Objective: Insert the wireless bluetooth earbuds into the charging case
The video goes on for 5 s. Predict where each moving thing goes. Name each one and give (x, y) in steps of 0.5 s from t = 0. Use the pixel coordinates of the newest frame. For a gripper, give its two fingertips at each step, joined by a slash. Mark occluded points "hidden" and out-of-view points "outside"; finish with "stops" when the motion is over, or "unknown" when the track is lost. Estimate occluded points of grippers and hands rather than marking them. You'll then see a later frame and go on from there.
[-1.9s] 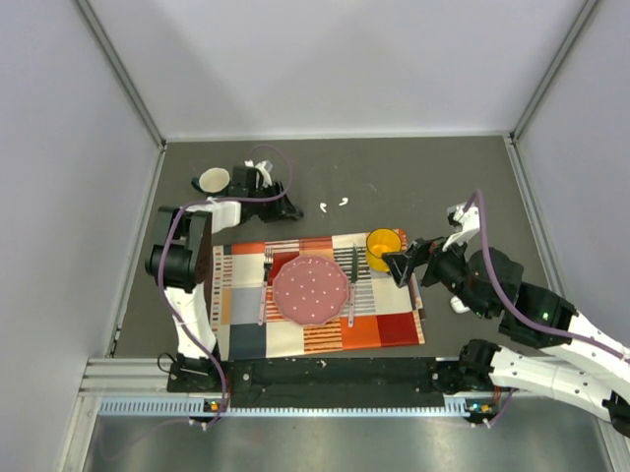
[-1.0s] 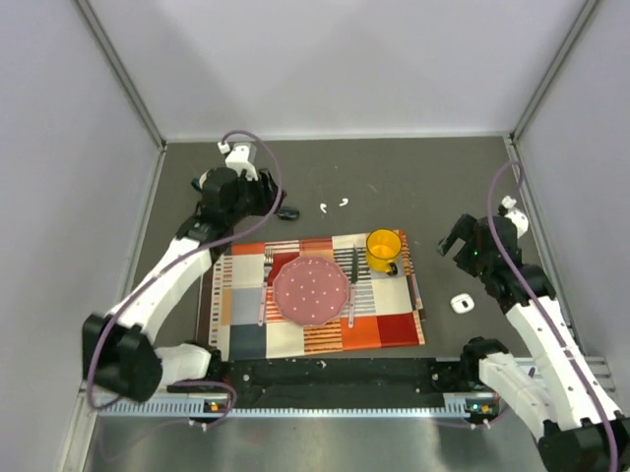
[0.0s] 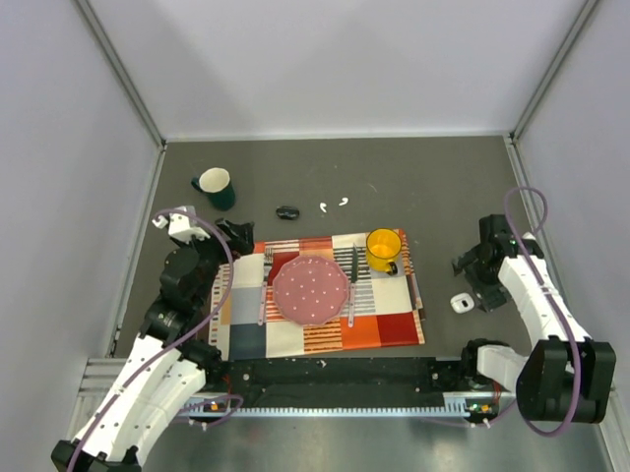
robot's right gripper: (459, 276)/(480, 305) (463, 278)/(478, 303) (457, 285)/(471, 307) (458, 289)/(471, 307) (458, 288)/(478, 308) (457, 292)/(477, 306) (454, 286)/(470, 298) (445, 271)/(463, 286) (449, 287)/(473, 304) (451, 291)/(468, 304) (447, 291)/(466, 305)

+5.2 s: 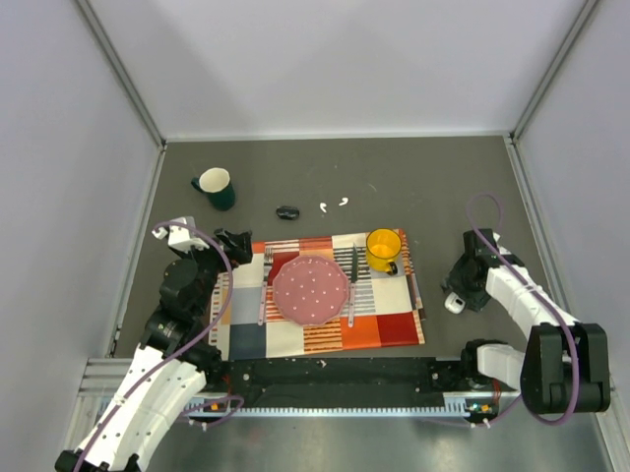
white charging case: (455, 303) (446, 296) (438, 272) (428, 238) (406, 229) (384, 230) (362, 231) (352, 233) (354, 232) (352, 233) (348, 236)
robot's left gripper: (217, 238)/(248, 230) (220, 240)/(251, 233) (249, 233)/(276, 239) (280, 232)/(304, 249) (315, 236)/(346, 262) (319, 229)/(352, 256) (311, 230)/(344, 257) (305, 233)/(337, 260) (306, 234)/(338, 264) (315, 237)/(345, 267) (329, 242)/(357, 270)
robot's right gripper: (447, 292)/(465, 305) (445, 295)/(453, 300) (434, 270)/(442, 278) (434, 225)/(440, 234) (401, 215)/(405, 225) (376, 217)/(381, 226) (361, 219)/(366, 229) (352, 224)/(355, 235) (359, 220)/(362, 231) (354, 224)/(357, 234) (350, 221)/(352, 232)

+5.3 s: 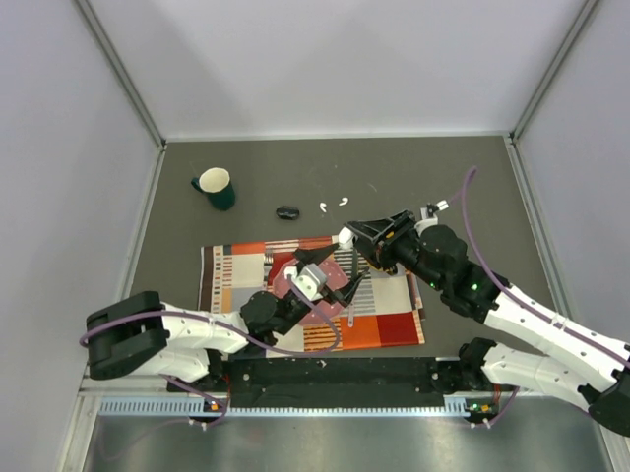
white charging case: (346, 238) (346, 239) (344, 239) (344, 239) (338, 240) (328, 238) (321, 237) (321, 242) stops
robot's left gripper: (341, 243)/(367, 269) (337, 238)/(360, 259) (339, 235)/(360, 253) (341, 235)/(352, 243) (341, 237)/(350, 244) (311, 230)/(319, 238) (318, 236)/(326, 244) (318, 239)/(325, 247) (317, 238)/(324, 246) (316, 237)/(323, 245) (314, 234)/(328, 249)
robot's right gripper: (348, 226)/(350, 236) (348, 227)/(350, 237) (345, 228)/(347, 238) (346, 229)/(347, 239) (343, 229)/(349, 245) (336, 236)/(345, 248) (335, 233)/(342, 244) (326, 232)/(332, 247) (322, 231)/(323, 244) stops

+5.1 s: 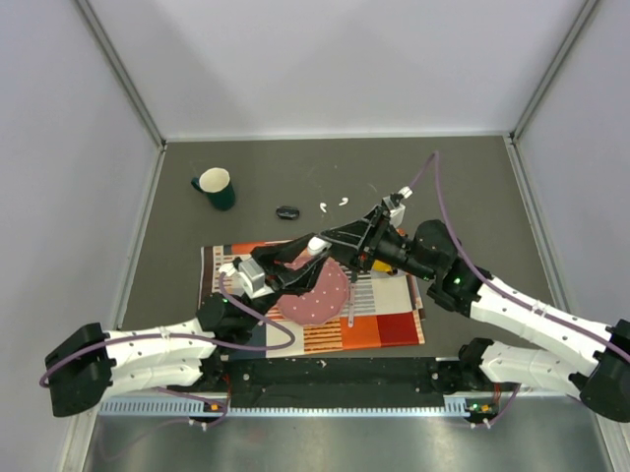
white charging case: (318, 246) (317, 247) (318, 247) (316, 247) (302, 251) (305, 259) (314, 268) (311, 265) (311, 267) (307, 268) (297, 264)
robot's left gripper: (315, 234)/(329, 249) (321, 239)/(328, 246) (321, 238)/(329, 246) (322, 240)/(330, 248) (307, 245)/(314, 253) (308, 253)/(312, 263) (322, 262)/(325, 274) (316, 259)/(319, 270) (318, 266)/(321, 277) (313, 269)/(315, 281) (304, 263)/(308, 275)
robot's right gripper: (319, 235)/(320, 245) (318, 237)/(319, 247) (318, 237)/(320, 247) (317, 236)/(324, 247) (325, 237)/(342, 237) (323, 265)/(339, 246) (318, 265)/(333, 244) (316, 268)/(332, 246) (315, 266)/(332, 245) (313, 258)/(330, 238) (323, 238)/(341, 220)

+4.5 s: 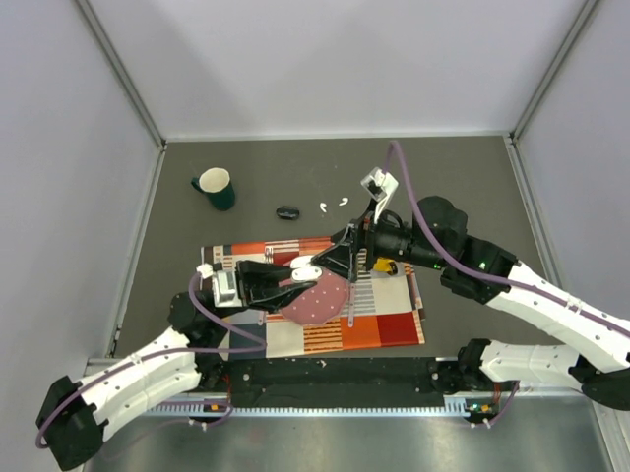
white charging case: (306, 268) (296, 264) (281, 267) (276, 265) (270, 264) (265, 264) stops
robot's left gripper: (312, 268)/(315, 280) (303, 263)/(307, 275) (287, 266)/(292, 278) (283, 263)/(288, 274) (274, 262)/(281, 272) stops
robot's right gripper: (313, 258)/(330, 238) (328, 230)/(347, 214) (354, 193)/(376, 198) (341, 182)/(362, 191) (337, 192)/(353, 200) (341, 198)/(352, 203) (340, 199)/(350, 203) stops

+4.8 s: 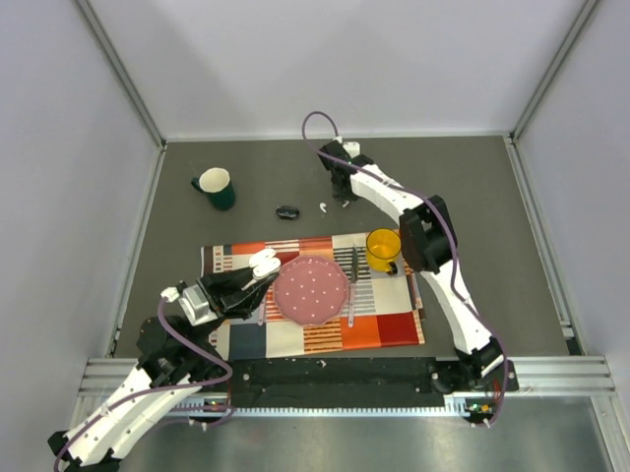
white earbud: (345, 204) (346, 204) (346, 204) (349, 205) (343, 211) (323, 225) (303, 239) (287, 253) (284, 258) stops
robot's left gripper: (269, 262)/(276, 271) (269, 262)/(275, 271) (268, 262)/(275, 271) (268, 262)/(275, 271) (267, 259)/(274, 268) (267, 248)/(275, 256) (275, 250)/(282, 258) (283, 260)/(289, 269) (280, 262)/(286, 272) stops
robot's right gripper: (345, 201)/(349, 201) (343, 201)/(353, 201) (344, 201)/(353, 202) (348, 202)/(352, 202) (352, 211)/(356, 211) (348, 177)/(353, 176) (319, 213)/(323, 210) (281, 258)/(284, 253) stops

